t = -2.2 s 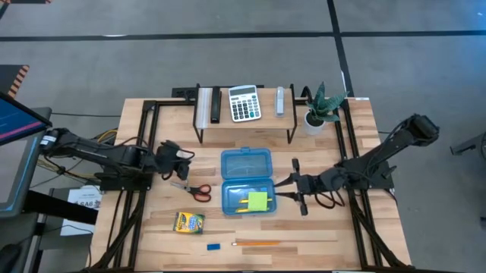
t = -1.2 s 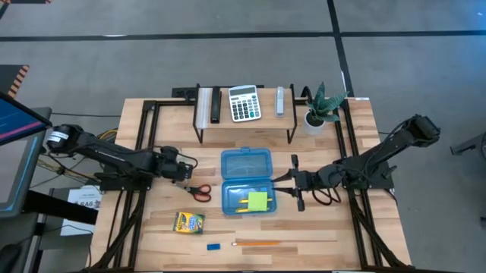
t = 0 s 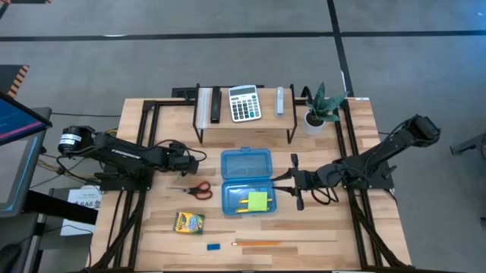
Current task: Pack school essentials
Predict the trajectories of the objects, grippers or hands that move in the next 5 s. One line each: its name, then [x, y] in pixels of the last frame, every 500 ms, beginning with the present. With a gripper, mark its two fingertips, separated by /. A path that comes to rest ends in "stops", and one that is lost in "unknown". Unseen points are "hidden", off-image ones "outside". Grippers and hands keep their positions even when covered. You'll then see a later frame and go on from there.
gray pen: [185, 168] [186, 166] [191, 165] [199, 167] hidden hidden hidden [243, 186] stops
robot's left gripper: [182, 160]/[182, 160] [187, 158]/[187, 158] [192, 161]/[192, 161] [212, 165]/[212, 165] [244, 181]/[244, 181] [246, 192]/[246, 192] [246, 185]/[246, 192] [236, 185]/[236, 192] [203, 184]/[204, 189] [203, 188]/[204, 193] [204, 188]/[205, 193]
robot's right gripper: [272, 187]/[271, 180] [271, 187]/[271, 179] [271, 187]/[271, 179] [272, 186]/[272, 178] [281, 181]/[280, 173] [285, 185]/[284, 177] [285, 185]/[283, 177] [285, 185]/[284, 178] [284, 182]/[283, 175] [279, 185]/[279, 178] [277, 185]/[276, 178]

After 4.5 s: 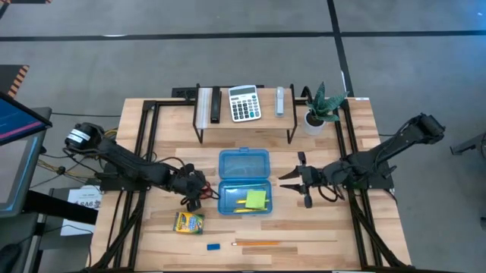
red-handled scissors: [194, 191] hidden hidden hidden [214, 190] [237, 193] [247, 193] stops
robot's left gripper: [203, 188]/[204, 193] [204, 188]/[205, 193] [205, 188]/[205, 190] [203, 184]/[203, 186] [222, 185]/[222, 187] [251, 192]/[251, 194] [259, 191]/[259, 193] [258, 187]/[258, 196] [254, 190]/[253, 198] [236, 186]/[235, 193] [233, 182]/[233, 189]

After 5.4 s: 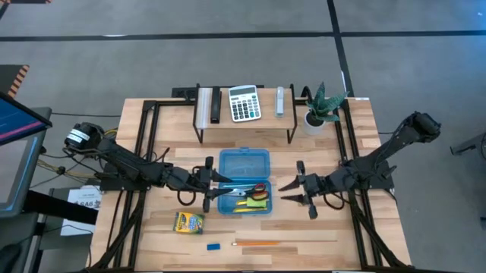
orange pencil: [256, 243] [256, 243] [256, 243] [256, 243] [256, 241] [257, 232] [257, 222] stops
robot's right gripper: [280, 198]/[279, 190] [271, 232]/[268, 224] [268, 247]/[265, 240] [273, 248]/[271, 241] [277, 233]/[276, 228] [276, 230]/[275, 228] [273, 225]/[272, 225] [279, 233]/[278, 226] [279, 231]/[278, 219] [280, 228]/[279, 218] [282, 224]/[281, 221]

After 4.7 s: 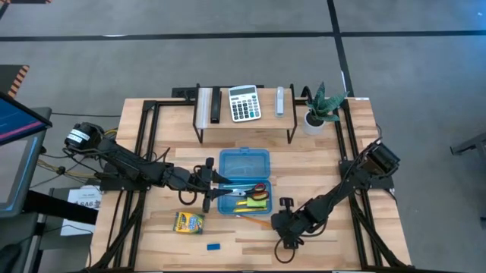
robot's left gripper: [233, 183]/[233, 190] [233, 184]/[233, 191] [233, 190]/[232, 197] [232, 193]/[231, 200] [232, 192]/[231, 200] [232, 192]/[231, 199] [232, 191]/[231, 199] [236, 218]/[234, 226] [236, 224]/[235, 232] [232, 217]/[232, 225] [232, 219]/[232, 227]

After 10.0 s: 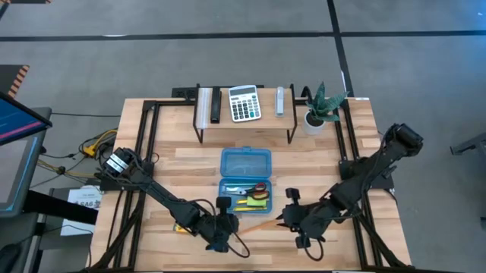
robot's left gripper: [238, 223]/[238, 223] [234, 231]/[234, 237] [238, 230]/[238, 242] [234, 229]/[234, 238] [237, 227]/[237, 236] [240, 223]/[240, 230] [240, 224]/[240, 226] [240, 226]/[240, 226] [242, 224]/[242, 224] [241, 221]/[241, 222] [238, 228]/[238, 228]
robot's right gripper: [277, 225]/[276, 219] [278, 228]/[277, 222] [281, 238]/[278, 229] [279, 231]/[277, 220] [279, 228]/[278, 221] [278, 225]/[277, 222] [275, 224]/[275, 221] [273, 225]/[273, 223] [272, 225]/[272, 224] [272, 219]/[271, 218] [279, 222]/[279, 220]

